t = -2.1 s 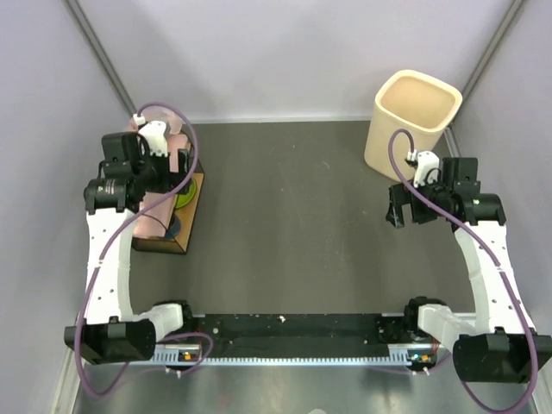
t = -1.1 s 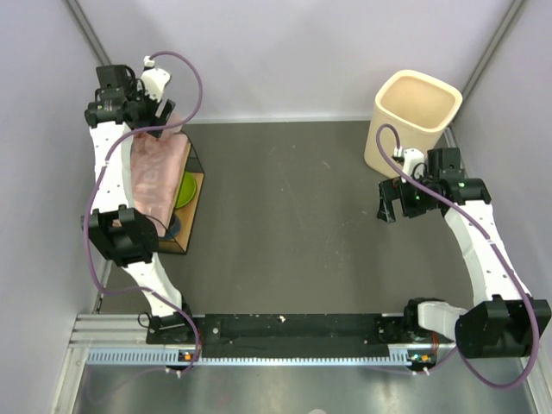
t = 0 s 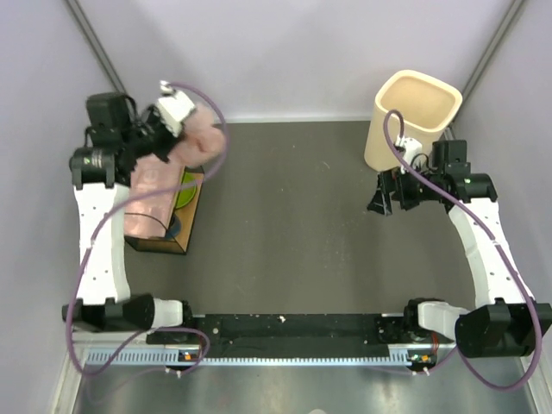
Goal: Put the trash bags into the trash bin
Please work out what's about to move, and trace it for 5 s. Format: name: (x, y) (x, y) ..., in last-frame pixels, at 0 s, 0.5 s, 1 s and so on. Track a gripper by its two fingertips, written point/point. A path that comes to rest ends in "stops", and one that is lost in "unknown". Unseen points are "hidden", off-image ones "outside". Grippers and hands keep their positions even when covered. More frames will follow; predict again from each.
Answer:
pink plastic trash bag: (197, 138) (272, 193) (292, 212) (317, 184) (327, 184) (318, 202) (322, 193) (324, 188) (310, 173) (307, 150) (294, 207)
robot's left gripper: (187, 136)/(187, 136) (277, 196)/(277, 196) (291, 213)/(291, 213) (254, 223)/(257, 243) (265, 166)/(282, 184) (288, 197)/(289, 215) (280, 179)/(290, 209) (285, 195)/(286, 204) (245, 163)/(245, 163) (271, 189)/(271, 189) (239, 218)/(247, 235)
robot's right gripper: (368, 207)/(390, 197) (329, 200)/(338, 171) (295, 190)/(298, 182) (338, 125)/(338, 125) (335, 138)/(335, 138) (335, 140)/(335, 140) (337, 137)/(337, 137) (341, 135)/(341, 135) (389, 117)/(389, 117) (358, 171)/(358, 171) (341, 232)/(341, 232)

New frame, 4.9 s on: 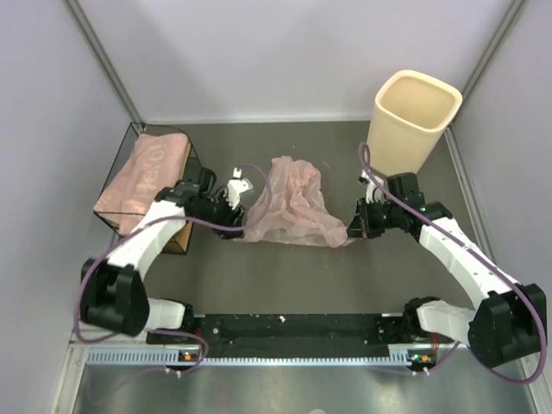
pink plastic trash bag: (293, 208) (296, 205) (298, 200) (301, 195) (299, 133) (285, 188) (284, 119) (272, 144) (270, 158) (270, 159) (263, 164)
cream trash bin: (411, 127) (411, 127) (411, 127) (411, 127) (411, 127) (411, 127) (411, 127) (411, 127) (411, 127) (393, 144) (352, 185)
cream bin rim ring: (418, 101) (418, 101) (418, 101) (418, 101) (418, 101) (418, 101) (418, 101) (418, 101) (418, 101) (405, 116) (362, 160)
robot's left gripper: (239, 227)/(245, 236) (245, 233)/(253, 261) (262, 248)/(266, 274) (257, 187)/(257, 187) (267, 173)/(267, 173) (256, 154)/(256, 154) (243, 112)/(243, 112) (250, 138)/(250, 138) (252, 159)/(252, 159) stops
robot's right gripper: (344, 235)/(344, 235) (337, 226)/(337, 226) (337, 228)/(337, 228) (355, 198)/(355, 198) (359, 153)/(359, 153) (333, 131)/(333, 131) (333, 126)/(350, 115) (379, 130)/(405, 110) (388, 135)/(401, 120) (390, 135)/(390, 135) (346, 188)/(346, 187)

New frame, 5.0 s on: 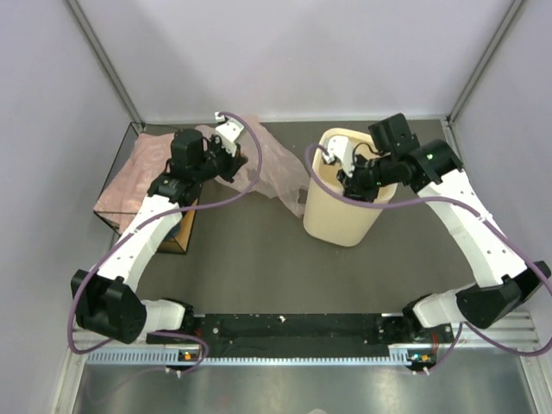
pink plastic trash bag: (262, 164) (262, 165) (262, 165) (262, 165) (262, 165) (262, 165) (262, 165) (262, 164) (257, 161) (246, 157) (232, 155)
cream trash bin: (348, 188) (349, 196) (350, 198) (350, 198) (350, 198) (350, 198) (350, 198) (349, 199) (340, 205) (315, 217) (308, 221)
cream bin rim ring: (359, 164) (356, 175) (355, 169) (360, 154) (444, 133) (433, 174) (430, 185) stops
robot's left gripper: (247, 159)/(247, 159) (246, 159)/(246, 159) (246, 159)/(246, 159) (247, 160)/(247, 160) (248, 160)/(248, 160) (248, 161)/(248, 161) (245, 161)/(245, 161) (246, 160)/(246, 160) (246, 147)/(246, 147) (232, 93)/(232, 93) (214, 64)/(214, 64)
robot's right gripper: (344, 196)/(344, 196) (342, 208)/(342, 206) (345, 194)/(346, 192) (353, 184)/(354, 182) (428, 136)/(429, 135) (407, 179)/(416, 174) (410, 149)/(431, 137) (362, 160)/(378, 135) (368, 161)/(368, 161) (334, 172)/(334, 172) (318, 179)/(325, 155)

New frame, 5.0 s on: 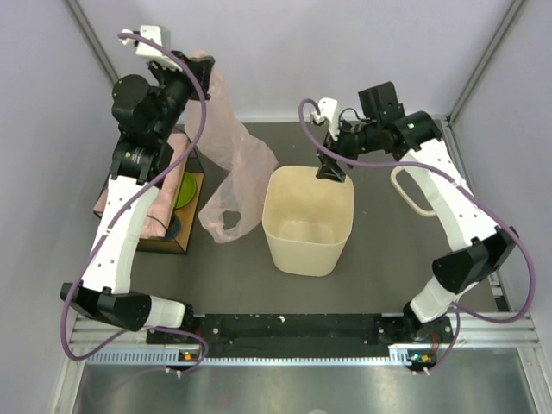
pink plastic trash bag: (231, 155) (205, 122) (202, 114) (245, 119) (292, 136) (287, 160) (323, 183) (348, 185) (354, 178) (348, 174) (354, 187)
robot's left gripper: (211, 57)/(211, 57) (176, 20)/(176, 20) (173, 18)/(173, 18) (207, 41)/(207, 41) (240, 38)/(240, 38) (325, 76)/(325, 76) (388, 101)/(388, 101) (400, 104)/(400, 104) (331, 96)/(346, 122) (233, 156)/(246, 185) (304, 211)/(304, 211)
robot's right gripper: (316, 175)/(324, 151) (278, 199)/(288, 158) (240, 197)/(256, 168) (299, 112)/(299, 112) (348, 127)/(348, 127) (366, 148)/(366, 148) (404, 158)/(404, 158) (440, 146)/(440, 146) (427, 146)/(427, 146) (418, 136)/(418, 136) (405, 127)/(405, 127)

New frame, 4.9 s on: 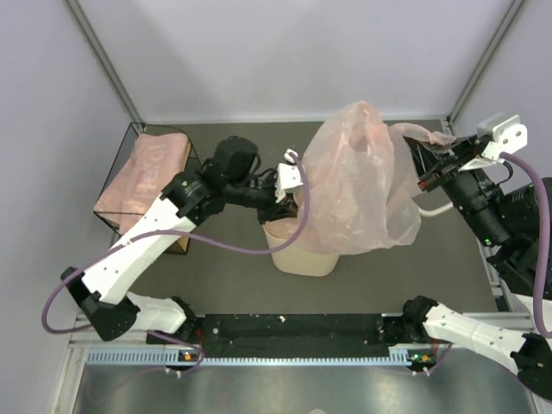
pink plastic trash bag: (355, 185) (347, 195) (337, 194) (330, 191) (316, 191) (301, 185) (299, 180) (303, 179) (304, 187) (303, 199) (303, 206)
robot's left gripper: (298, 210)/(299, 214) (300, 207)/(301, 216) (270, 160)/(277, 198) (296, 181)/(298, 204) (251, 176)/(258, 193) (256, 193)/(259, 207) (303, 242)/(302, 249) (300, 219)/(300, 219) (295, 206)/(300, 235) (267, 151)/(284, 190) (267, 189)/(267, 191)
robot's right gripper: (405, 129)/(405, 129) (389, 130)/(389, 130) (356, 125)/(356, 125) (327, 113)/(327, 113) (288, 134)/(288, 134) (282, 111)/(282, 111) (286, 101)/(286, 101) (293, 122)/(293, 122) (307, 161)/(307, 161) (311, 187)/(311, 187) (328, 205)/(328, 205)

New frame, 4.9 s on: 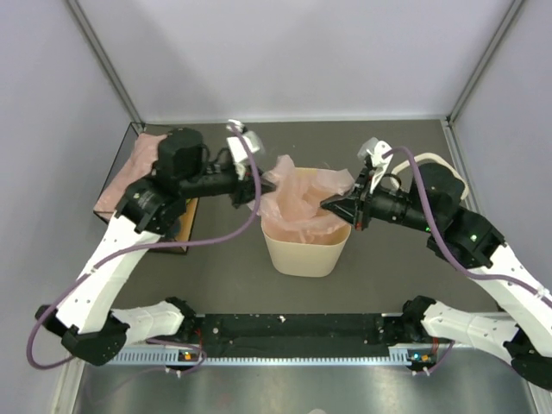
pink plastic trash bag: (303, 204) (308, 221) (307, 226) (307, 228) (310, 231) (310, 231) (310, 230) (309, 224) (310, 214) (309, 208) (308, 205)
robot's left gripper: (275, 184)/(277, 188) (253, 239)/(253, 239) (250, 251)/(250, 251) (242, 241)/(249, 266) (230, 213)/(240, 241) (265, 189)/(271, 223) (274, 202)/(276, 223) (264, 202)/(264, 202) (263, 182)/(263, 182) (263, 167)/(263, 167) (263, 174)/(263, 174)
robot's right gripper: (322, 202)/(322, 202) (359, 238)/(359, 238) (361, 250)/(361, 250) (362, 267)/(375, 239) (374, 259)/(391, 226) (358, 266)/(364, 228) (356, 252)/(360, 231) (364, 222)/(364, 222) (363, 184)/(363, 184) (356, 165)/(356, 165) (344, 182)/(344, 182)

